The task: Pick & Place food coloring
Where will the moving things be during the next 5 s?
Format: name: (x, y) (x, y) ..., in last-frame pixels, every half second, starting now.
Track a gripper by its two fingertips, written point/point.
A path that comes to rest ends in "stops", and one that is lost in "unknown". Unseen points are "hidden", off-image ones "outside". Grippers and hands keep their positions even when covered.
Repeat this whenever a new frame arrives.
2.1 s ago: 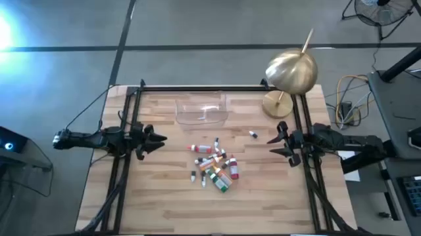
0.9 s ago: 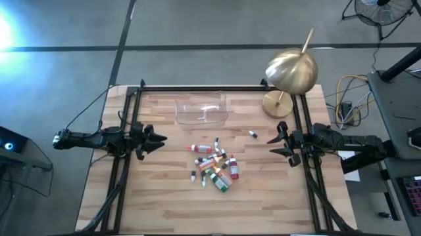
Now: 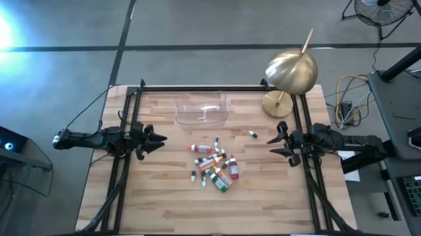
robot's right gripper: (269, 150)/(267, 144) (269, 150)/(267, 144) (270, 148)/(267, 144) (267, 123)/(266, 124) (258, 134)/(259, 135) (259, 121)/(259, 121) (261, 132)/(265, 129) (252, 139)/(256, 135) (252, 139)/(258, 133) (250, 138)/(253, 134) (238, 134)/(239, 133)

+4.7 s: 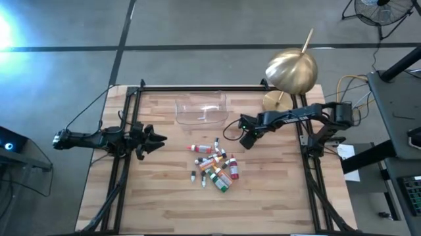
robot's left gripper: (166, 139)/(165, 143) (166, 139)/(165, 143) (166, 139)/(165, 143) (166, 139)/(165, 143) (166, 139)/(165, 143) (166, 139)/(165, 143) (165, 131)/(163, 132) stops
robot's right gripper: (250, 138)/(252, 136) (226, 117)/(227, 116) (212, 98)/(218, 91) (223, 127)/(225, 117) (247, 153)/(251, 145) (242, 159)/(246, 152) (241, 155)/(244, 147) (235, 149)/(237, 141) (233, 147)/(236, 140) stops

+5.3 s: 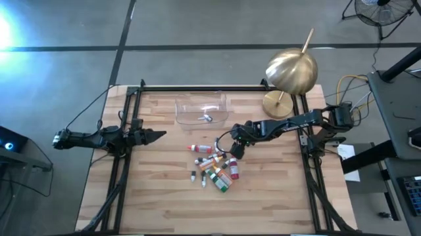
light red food coloring bottle: (201, 149) (201, 149) (201, 149) (201, 149) (201, 149) (201, 149) (202, 149) (202, 148) (200, 136) (198, 120) (195, 108)
robot's left gripper: (165, 133)/(164, 133) (166, 135)/(165, 137) (162, 124)/(161, 124) (164, 130)/(165, 131) (184, 143)/(185, 149) (197, 147)/(197, 153) (196, 146)/(196, 152) (198, 145)/(198, 151) (198, 146)/(198, 149) (194, 112)/(196, 116) (193, 117)/(197, 126)

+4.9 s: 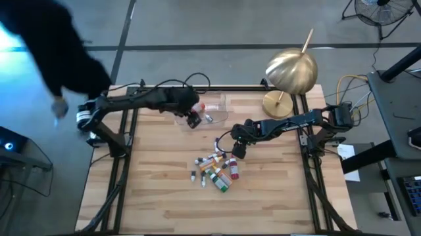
small white bottle with black cap: (197, 163) (197, 163) hidden hidden hidden hidden (200, 119) stops
robot's left gripper: (190, 109)/(196, 117) (193, 151)/(192, 163) (196, 155)/(195, 167) (199, 158)/(198, 167) (199, 160)/(199, 164) (197, 129)/(198, 131) (194, 99)/(199, 105) (191, 125)/(193, 136) (184, 150)/(189, 159) (184, 156)/(189, 166) (182, 157)/(186, 166)
robot's right gripper: (234, 145)/(238, 137) (233, 145)/(235, 137) (233, 153)/(236, 145) (236, 157)/(241, 150) (236, 156)/(241, 149) (236, 155)/(240, 148) (236, 155)/(241, 148) (237, 160)/(241, 152) (232, 167)/(238, 162) (230, 170)/(237, 166) (235, 169)/(240, 165)

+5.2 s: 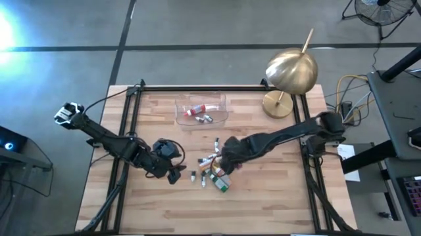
small white bottle with black cap: (200, 119) (198, 122) (196, 125) (195, 126) (195, 125) (195, 124) (195, 124) (195, 124) (195, 124) (194, 123) (194, 120)
dark red food coloring bottle: (236, 159) (223, 142) (210, 124) (202, 114) stops
robot's left gripper: (181, 155)/(186, 165) (181, 154)/(187, 162) (180, 155)/(186, 163) (182, 162)/(188, 169) (182, 152)/(188, 160) (175, 109)/(183, 116) (185, 98)/(189, 105) (188, 99)/(191, 107) (190, 99)/(192, 107) (189, 104)/(190, 111) (188, 104)/(189, 111)
robot's right gripper: (229, 159)/(232, 157) (217, 100)/(221, 98) (213, 96)/(221, 91) (227, 128)/(233, 118) (218, 125)/(224, 115) (223, 125)/(227, 116) (231, 127)/(233, 118) (228, 124)/(232, 116) (231, 127)/(235, 119) (235, 130)/(240, 122) (233, 129)/(238, 122)

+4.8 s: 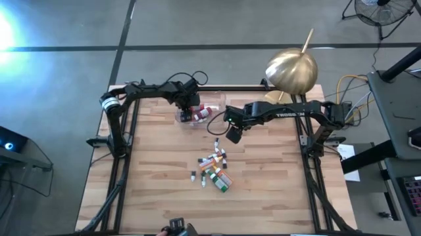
light red food coloring bottle: (194, 108) (193, 104) (196, 100) (183, 96) (170, 134) (145, 175) (142, 187) (146, 187) (149, 186) (151, 185) (145, 182)
robot's left gripper: (189, 105)/(190, 112) (189, 106)/(189, 109) (189, 100)/(190, 103) (173, 102)/(175, 104) (169, 139)/(171, 141) (135, 184)/(139, 187) (138, 192)/(141, 195) (139, 194)/(143, 197) (144, 191)/(148, 196) (146, 187)/(150, 192) (143, 181)/(147, 187)

